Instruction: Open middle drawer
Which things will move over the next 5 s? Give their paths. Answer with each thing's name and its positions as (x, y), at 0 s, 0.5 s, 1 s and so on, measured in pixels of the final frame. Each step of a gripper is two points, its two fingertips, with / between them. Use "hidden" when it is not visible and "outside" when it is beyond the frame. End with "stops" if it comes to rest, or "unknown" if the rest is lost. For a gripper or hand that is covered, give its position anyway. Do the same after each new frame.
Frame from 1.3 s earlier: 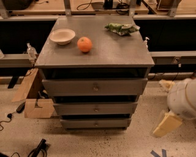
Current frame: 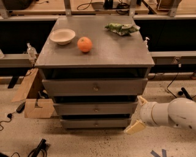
robot gripper: (138, 96)/(125, 132) (132, 97)/(122, 131) (125, 98)/(119, 130) (124, 96)/(119, 128) (120, 98)/(116, 129) (113, 99)/(111, 129) (110, 99)/(111, 127) (111, 99)/(112, 126) (111, 100)/(112, 123) (111, 102)/(111, 119) (111, 105)/(111, 113)

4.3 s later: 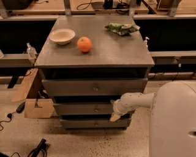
grey drawer with knob: (96, 107) (96, 108) (96, 110) (96, 112) (96, 113) (95, 116) (95, 118) (95, 119) (95, 121) stops
robot gripper: (111, 101)/(111, 121) (111, 104)/(111, 115) (111, 107)/(111, 115) (111, 111)/(111, 118) (111, 113)/(111, 120) (110, 119)/(110, 125) (110, 123)/(110, 130) (109, 126)/(110, 133) (109, 128)/(109, 135) (108, 130)/(109, 136) (107, 131)/(108, 136)

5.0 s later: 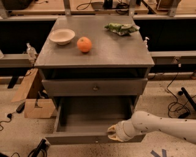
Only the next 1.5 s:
robot gripper: (107, 131)/(108, 136) (107, 131)/(108, 139) (107, 131)/(108, 142) (107, 123)/(114, 152)

